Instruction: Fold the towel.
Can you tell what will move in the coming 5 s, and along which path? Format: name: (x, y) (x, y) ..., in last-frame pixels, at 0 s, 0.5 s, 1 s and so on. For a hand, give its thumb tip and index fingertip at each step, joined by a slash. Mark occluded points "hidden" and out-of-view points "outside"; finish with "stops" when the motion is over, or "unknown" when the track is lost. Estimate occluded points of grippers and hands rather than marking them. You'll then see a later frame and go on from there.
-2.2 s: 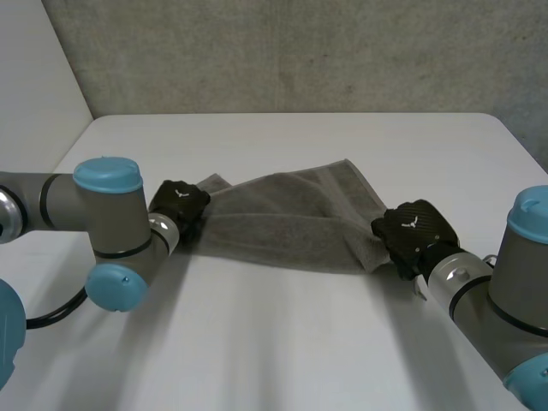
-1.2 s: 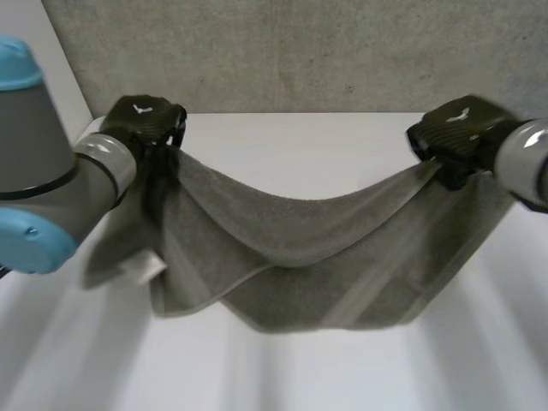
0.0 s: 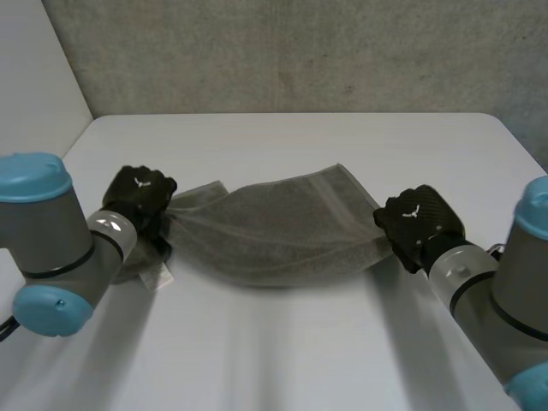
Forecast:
gray towel: (274, 231) (285, 264) (300, 304) (304, 304) (290, 311) (248, 114) (243, 138) (248, 231) (247, 234) (249, 235) (261, 235)
left robot hand: (161, 218)/(170, 197) (158, 212)/(168, 191) (160, 214)/(170, 193) (171, 193)/(180, 172) (192, 176)/(203, 152) (139, 50)/(146, 31) (140, 98)/(148, 80) (160, 196)/(170, 178) (150, 198)/(160, 179) (142, 196)/(152, 177) (146, 179)/(157, 160)
right robot hand: (395, 245)/(380, 223) (408, 280)/(369, 234) (422, 320)/(353, 244) (357, 235)/(325, 176) (295, 259)/(277, 216) (325, 90)/(314, 60) (336, 137)/(323, 112) (336, 248)/(320, 229) (337, 265)/(323, 240) (342, 269)/(329, 239) (361, 219)/(345, 192)

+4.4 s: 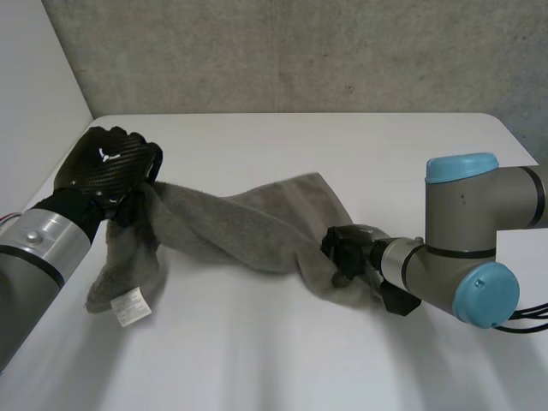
gray towel: (247, 235) (259, 235) (271, 235) (276, 240) (277, 247) (278, 254) (278, 257) (278, 257) (277, 254) (276, 237) (308, 201)
left robot hand: (141, 199)/(152, 180) (146, 182)/(156, 163) (150, 165)/(160, 147) (150, 173)/(163, 148) (148, 198)/(165, 161) (146, 224)/(167, 173) (174, 252)/(195, 214) (140, 263)/(160, 236) (137, 262)/(149, 245) (119, 211)/(128, 190) (73, 101)/(84, 75)
right robot hand: (338, 279)/(325, 248) (357, 229)/(342, 201) (377, 179)/(358, 154) (387, 183)/(368, 160) (390, 221)/(374, 200) (394, 260)/(380, 241) (398, 277)/(384, 260) (401, 273)/(386, 255) (404, 259)/(390, 238) (421, 199)/(406, 165) (456, 122)/(432, 91)

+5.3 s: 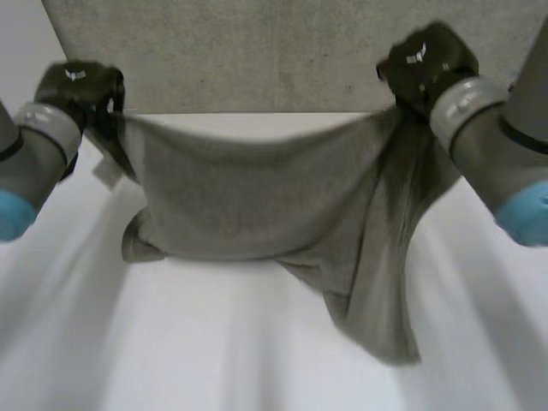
gray towel: (295, 210) (244, 104) (264, 204) (266, 208) (267, 206) (262, 139) (268, 86) (273, 73) (272, 195) (266, 206) (268, 215)
left robot hand: (111, 130)/(119, 110) (109, 80)/(116, 58) (122, 218)/(135, 191) (108, 206)/(119, 183) (98, 194)/(106, 173) (28, 96)/(37, 67) outside outside (106, 208)/(115, 189) (61, 199)/(71, 174) (86, 202)/(98, 160)
right robot hand: (404, 106)/(386, 80) (383, 110)/(362, 83) (371, 255)/(355, 235) (394, 269)/(379, 248) (417, 252)/(405, 226) (515, 87)/(499, 55) outside outside (409, 222)/(392, 200) (448, 216)/(426, 187) (431, 207)/(409, 171)

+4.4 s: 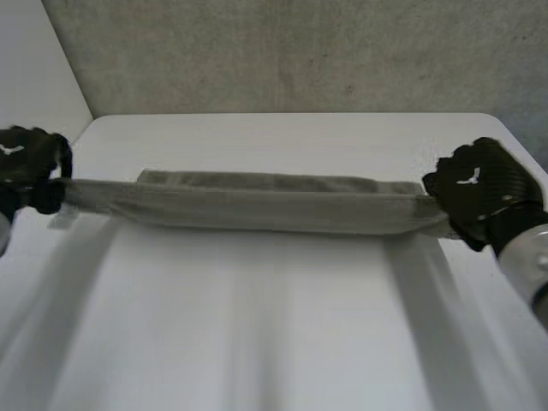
gray towel: (265, 204) (267, 213) (269, 223) (271, 232) (271, 232) (271, 232) (310, 237) (375, 246) (317, 243) (313, 248) (313, 248)
left robot hand: (56, 199)/(66, 177) (81, 202)/(93, 163) (107, 204)/(120, 149) (133, 207)/(147, 135) (145, 225)/(155, 139) (155, 239)/(162, 149) (155, 243)/(164, 154) (156, 245)/(165, 154) (158, 247)/(168, 155) (164, 247)/(176, 155) (240, 265)/(268, 170)
right robot hand: (451, 218)/(430, 190) (434, 209)/(413, 174) (418, 199)/(396, 159) (401, 190)/(378, 143) (433, 250)/(403, 190) (435, 274)/(410, 227) (471, 235)/(453, 199) (533, 174)/(522, 150) (247, 248)/(240, 227) (237, 223)/(214, 247) (391, 272)/(360, 218)

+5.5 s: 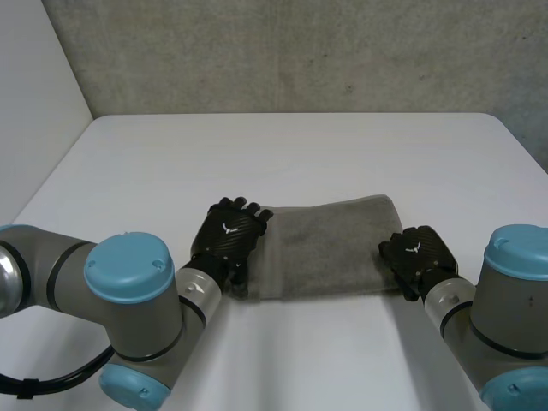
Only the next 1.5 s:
gray towel: (313, 248) (285, 253) (275, 256) (276, 257)
left robot hand: (241, 295)/(271, 213) (183, 225)/(189, 130) (199, 224)/(205, 128) (234, 276)/(246, 188)
right robot hand: (400, 278)/(383, 251) (274, 276)/(256, 260) (281, 272)/(251, 223) (319, 275)/(286, 202)

